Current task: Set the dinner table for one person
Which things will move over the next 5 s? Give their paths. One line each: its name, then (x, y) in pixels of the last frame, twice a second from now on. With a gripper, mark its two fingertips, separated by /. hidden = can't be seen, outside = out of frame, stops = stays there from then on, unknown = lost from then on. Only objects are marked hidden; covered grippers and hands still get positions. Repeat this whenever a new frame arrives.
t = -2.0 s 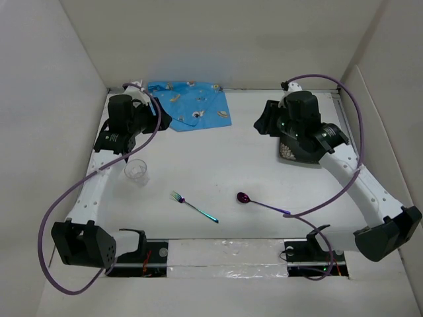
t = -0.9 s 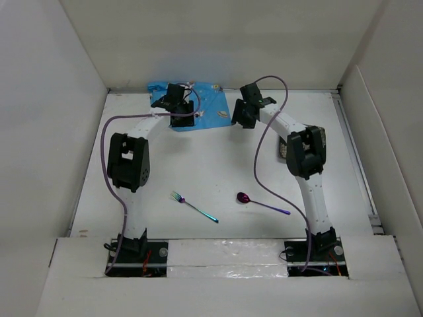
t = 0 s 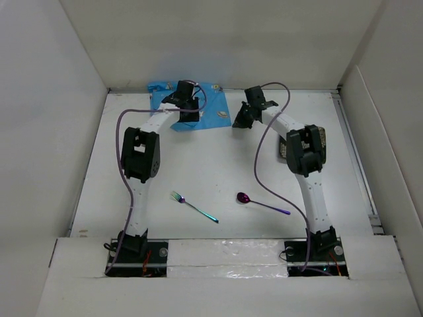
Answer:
blue patterned cloth placemat: (190, 106) (190, 106) (190, 106) (190, 106) (191, 107) (196, 115) (198, 124) (197, 125) (198, 127) (192, 132) (191, 133)
robot's left gripper: (188, 120)/(197, 120) (202, 132)/(209, 133) (191, 118)/(198, 119) (191, 124)/(195, 125) (193, 124)/(194, 124) (191, 104)/(192, 104) (189, 108)/(190, 108) (188, 106)/(190, 106) (185, 97)/(187, 97) (181, 98)/(182, 98) (181, 99)/(183, 99)
robot's right gripper: (234, 126)/(234, 126) (253, 143)/(253, 143) (250, 143)/(252, 144) (248, 143)/(251, 144) (237, 125)/(244, 128) (234, 129)/(243, 132) (230, 142)/(238, 145) (227, 144)/(227, 144) (243, 137)/(243, 137) (242, 140)/(250, 142) (236, 151)/(239, 152)

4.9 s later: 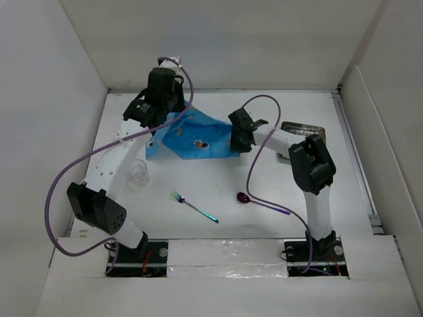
blue patterned cloth placemat: (191, 133) (193, 128) (202, 107) (216, 101) (213, 132) (215, 135) (227, 94) (220, 105) (212, 75) (211, 119) (217, 134)
robot's left gripper: (182, 100)/(183, 100) (179, 97)/(181, 97) (163, 43)/(165, 43) (157, 94)/(158, 93) (155, 145)/(157, 145) (153, 145)/(154, 144) (124, 59)/(125, 58) (146, 63)/(148, 63) (138, 67)/(139, 66) (151, 147)/(152, 147) (151, 157)/(152, 156)
robot's right gripper: (234, 151)/(240, 151) (242, 152)/(242, 152) (267, 59)/(267, 59) (282, 107)/(282, 107) (273, 151)/(273, 151) (278, 148)/(278, 148) (333, 59)/(333, 59) (291, 59)/(291, 59) (283, 61)/(283, 61) (275, 137)/(275, 137) (281, 161)/(281, 161)

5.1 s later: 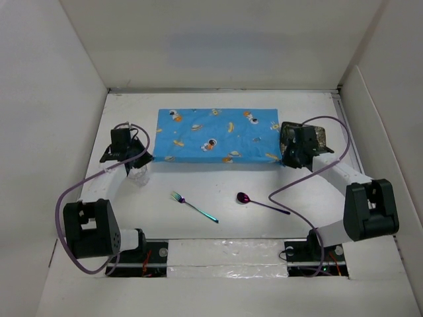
blue patterned cloth placemat: (217, 135) (217, 146) stops
dark square floral plate: (303, 143) (303, 143) (303, 143) (303, 143) (303, 143) (301, 140) (300, 140) (299, 138) (314, 134) (283, 105) (220, 131)
robot's left gripper: (151, 158)/(152, 158) (151, 167)/(154, 165) (149, 153)/(153, 150) (160, 126)/(164, 124) (161, 128)/(165, 126) (161, 125)/(165, 124) (162, 128)/(166, 126) (163, 128)/(167, 127) (163, 127)/(166, 126) (166, 95)/(180, 92) (171, 95)/(181, 95)
robot's right gripper: (282, 162)/(282, 162) (282, 168)/(285, 169) (285, 159)/(297, 165) (318, 152)/(322, 164) (323, 154)/(324, 164) (319, 151)/(322, 159) (314, 157)/(318, 167) (314, 154)/(315, 160) (332, 146)/(332, 146) (304, 114)/(304, 114) (244, 129)/(244, 130)

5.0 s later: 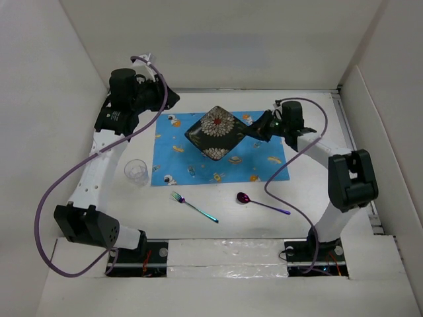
dark square floral plate: (216, 133) (221, 147) (219, 149) (215, 146) stops
clear drinking glass: (137, 172) (137, 172) (137, 172) (137, 172) (137, 172) (137, 172) (137, 172) (136, 176) (208, 119) (260, 106) (265, 109)
robot's left gripper: (173, 96)/(179, 96) (174, 105)/(175, 105) (174, 108)/(175, 108) (175, 111)/(176, 111) (173, 109)/(176, 109) (158, 78)/(160, 77) (133, 95)/(143, 91) (130, 116)/(139, 111) (115, 103)/(127, 99) (158, 131)/(171, 129) (164, 136)/(165, 136)
robot's right gripper: (242, 130)/(243, 131) (245, 134)/(245, 134) (236, 139)/(237, 139) (234, 134)/(235, 134) (234, 120)/(242, 124) (199, 126)/(199, 126) (136, 169)/(150, 163) (144, 168)/(145, 168) (190, 118)/(190, 118) (273, 107)/(273, 107) (278, 108)/(278, 108)

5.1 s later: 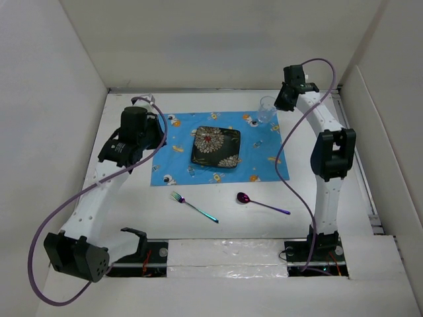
iridescent teal fork: (195, 207) (195, 207) (195, 207) (195, 207) (195, 207) (195, 207) (195, 210) (189, 191) (177, 155) (174, 150) (175, 150)
robot's left gripper: (163, 137)/(166, 136) (158, 150)/(163, 149) (155, 106)/(156, 106) (203, 161)/(205, 161) (191, 206)/(197, 202) (188, 211)/(195, 205) (189, 206)/(191, 203) (189, 189)/(190, 189) (170, 147)/(171, 147) (171, 140)/(173, 140) (172, 144)/(178, 145)
robot's right gripper: (279, 108)/(279, 108) (275, 112)/(277, 113) (277, 101)/(282, 103) (286, 130)/(286, 130) (276, 156)/(279, 157) (266, 167)/(269, 167) (265, 168)/(267, 168) (264, 169)/(267, 169) (265, 166)/(267, 166) (266, 171)/(268, 171) (262, 175)/(272, 177)

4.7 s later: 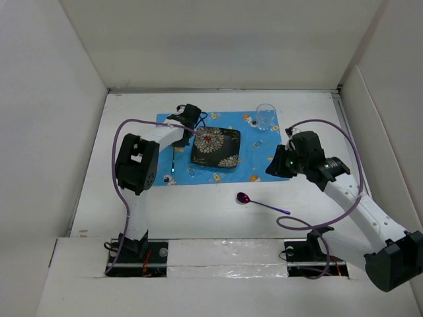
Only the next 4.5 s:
purple metal spoon: (262, 204) (262, 204) (262, 204) (262, 204) (251, 213) (246, 202) (252, 168) (254, 149) stops
robot's left gripper: (174, 145)/(175, 145) (170, 143)/(180, 144) (175, 116)/(185, 115) (174, 121)/(184, 120) (170, 121)/(180, 121) (169, 127)/(179, 127) (173, 128)/(182, 127) (173, 128)/(183, 127) (173, 129)/(183, 127) (167, 100)/(180, 98)
robot's right gripper: (266, 171)/(269, 171) (258, 188)/(269, 189) (258, 202)/(271, 203) (256, 204)/(269, 200) (246, 207)/(249, 206) (243, 209)/(243, 209) (254, 148)/(254, 148) (255, 141)/(255, 141) (252, 140)/(257, 140) (256, 102)/(274, 103)

